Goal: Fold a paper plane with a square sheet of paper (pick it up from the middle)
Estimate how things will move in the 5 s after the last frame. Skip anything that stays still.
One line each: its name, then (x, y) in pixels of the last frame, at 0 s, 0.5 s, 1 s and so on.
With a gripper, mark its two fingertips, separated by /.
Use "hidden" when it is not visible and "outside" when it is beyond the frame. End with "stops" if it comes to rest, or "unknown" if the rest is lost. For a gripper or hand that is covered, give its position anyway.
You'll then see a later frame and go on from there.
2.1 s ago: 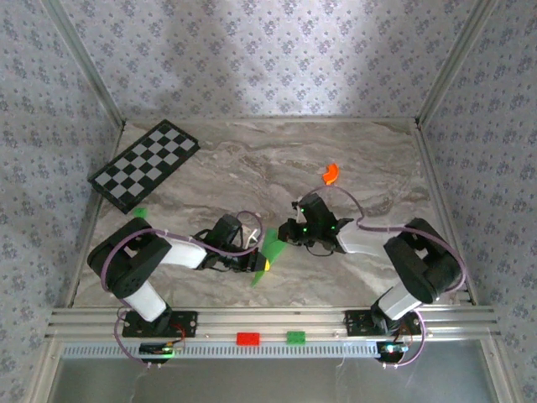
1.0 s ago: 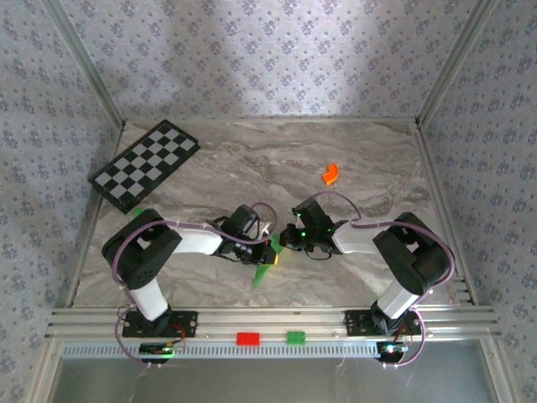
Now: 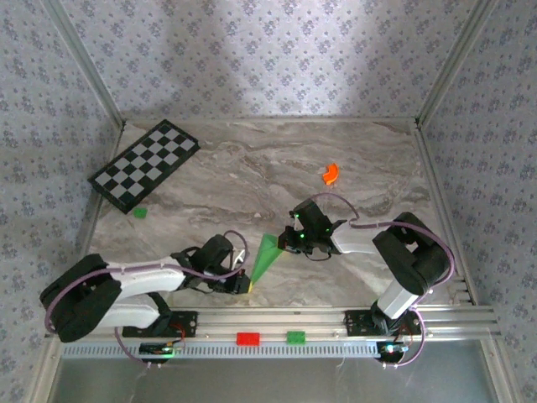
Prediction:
robot's left gripper: (249, 289)/(250, 289) (239, 289)/(240, 289) (263, 262)/(263, 262) (263, 268)/(263, 268) (264, 267)/(264, 267) (264, 267)/(265, 267) (259, 259)/(263, 258) (253, 251)/(258, 250) (256, 253)/(260, 252) (261, 254)/(264, 253) (266, 253)/(266, 253)
robot's right gripper: (280, 245)/(280, 245) (281, 242)/(281, 242) (281, 242)/(281, 242) (274, 242)/(275, 243) (276, 253)/(277, 253) (301, 230)/(301, 231) (293, 230)/(296, 232) (282, 252)/(287, 253) stops

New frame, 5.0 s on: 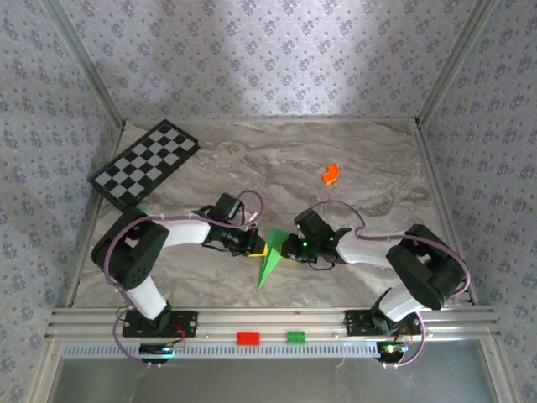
green folded paper: (274, 251) (264, 233) (258, 235) (256, 240) (255, 246) (255, 247) (255, 247) (255, 247) (254, 246) (253, 244) (251, 243)
robot's left gripper: (266, 253)/(266, 253) (257, 237)/(257, 237) (251, 240)/(251, 240) (250, 242)/(251, 242) (248, 247)/(254, 247) (247, 249)/(256, 249) (248, 254)/(257, 255) (249, 255)/(258, 256) (251, 256)/(255, 256) stops
robot's right gripper: (283, 253)/(286, 254) (274, 240)/(283, 243) (257, 233)/(268, 238) (264, 240)/(271, 243) (265, 243)/(265, 243) (265, 242)/(265, 242) (265, 242)/(265, 242) (264, 242)/(264, 242) (264, 242)/(264, 242) (264, 242)/(264, 242) (267, 240)/(273, 243)

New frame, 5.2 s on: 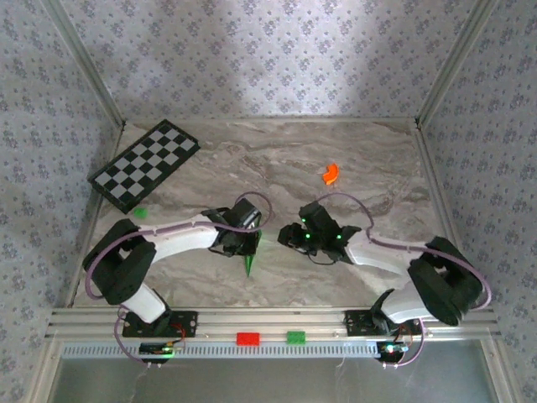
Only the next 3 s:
robot's left gripper: (250, 250)/(251, 250) (247, 247)/(251, 247) (246, 247)/(255, 248) (247, 247)/(260, 248) (244, 246)/(257, 246) (240, 230)/(255, 229) (139, 222)/(164, 211)
robot's right gripper: (280, 238)/(288, 242) (299, 242)/(308, 247) (302, 245)/(310, 250) (303, 245)/(311, 251) (306, 241)/(315, 246) (328, 230)/(341, 238) (368, 214)/(391, 219)

